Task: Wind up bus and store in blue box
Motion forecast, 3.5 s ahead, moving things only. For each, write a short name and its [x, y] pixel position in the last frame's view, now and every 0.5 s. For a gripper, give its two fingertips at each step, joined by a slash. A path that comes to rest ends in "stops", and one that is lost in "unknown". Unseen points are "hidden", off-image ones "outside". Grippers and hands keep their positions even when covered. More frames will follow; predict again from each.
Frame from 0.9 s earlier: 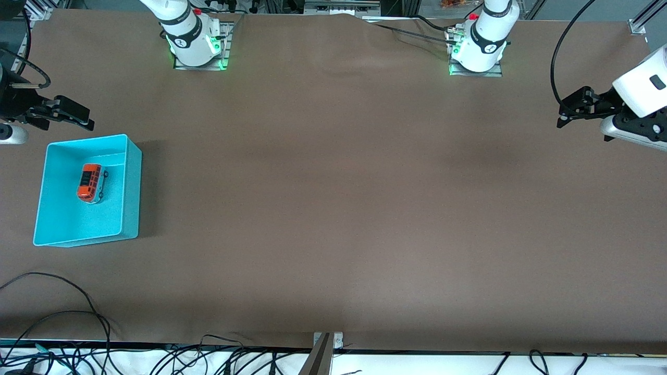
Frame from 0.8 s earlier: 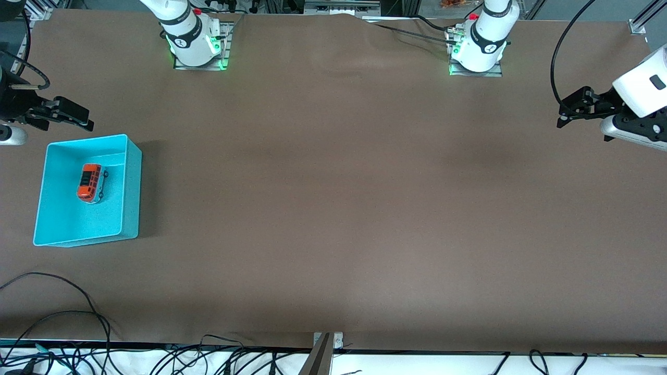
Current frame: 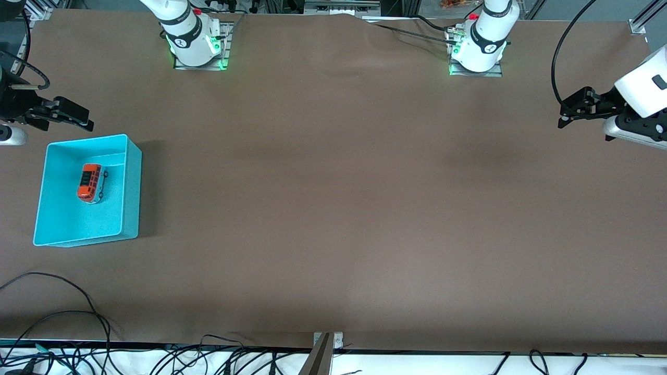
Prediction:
robot's left gripper: [562, 123]/[605, 135] [562, 124]/[605, 135] [569, 123]/[614, 134] [572, 123]/[618, 134] stops

